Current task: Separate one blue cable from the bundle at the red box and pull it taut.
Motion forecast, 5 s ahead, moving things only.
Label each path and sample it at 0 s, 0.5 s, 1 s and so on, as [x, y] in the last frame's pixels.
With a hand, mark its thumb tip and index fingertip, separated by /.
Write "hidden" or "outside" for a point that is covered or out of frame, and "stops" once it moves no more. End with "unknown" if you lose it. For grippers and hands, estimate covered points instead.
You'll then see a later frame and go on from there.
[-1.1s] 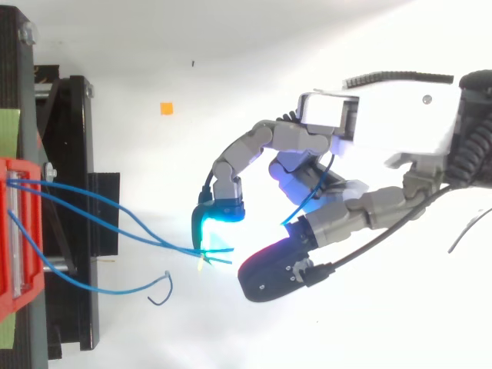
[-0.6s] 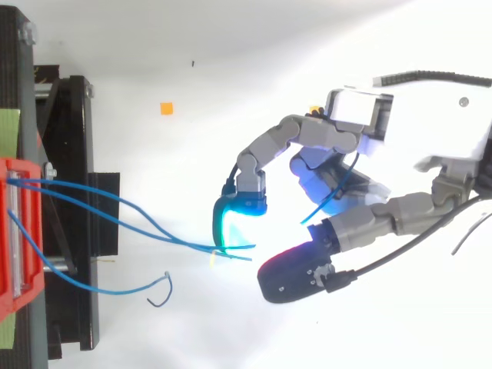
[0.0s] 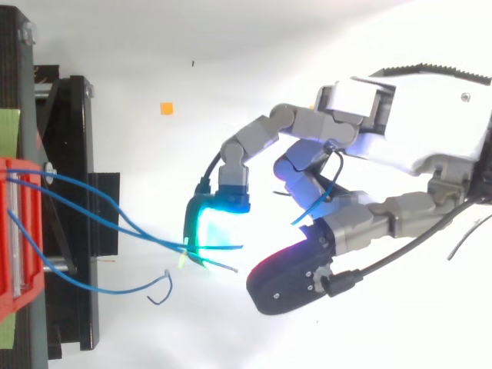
long blue cable: [181, 245] [177, 237] [179, 239] [180, 241] [178, 241] [177, 240] [175, 240] [173, 241] [171, 241] [169, 241] [183, 247]
blue cable with yellow tag: [146, 237] [143, 230] [142, 237] [141, 243] stops
robot hand: [244, 275]/[214, 263] [242, 274]/[212, 258] [251, 293]/[212, 261] [252, 294]/[210, 262] [246, 273]/[207, 261] [243, 264]/[204, 261] [239, 263]/[204, 260] [235, 261]/[205, 261] [230, 259]/[204, 261] [225, 258]/[201, 261] [233, 265]/[211, 265]

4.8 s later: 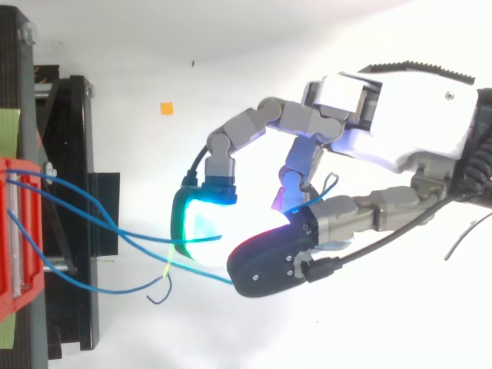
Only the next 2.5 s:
long blue cable: [175, 241] [194, 255] [228, 248] [228, 243] stops
blue cable with yellow tag: [138, 247] [140, 246] [120, 248] [121, 254] [121, 248] [119, 245]
short hooked blue cable: [89, 288] [89, 288] [83, 304] [79, 311] stops
robot hand: [224, 259]/[200, 261] [247, 274]/[228, 272] [311, 269]/[289, 266] [312, 268]/[287, 261] stops

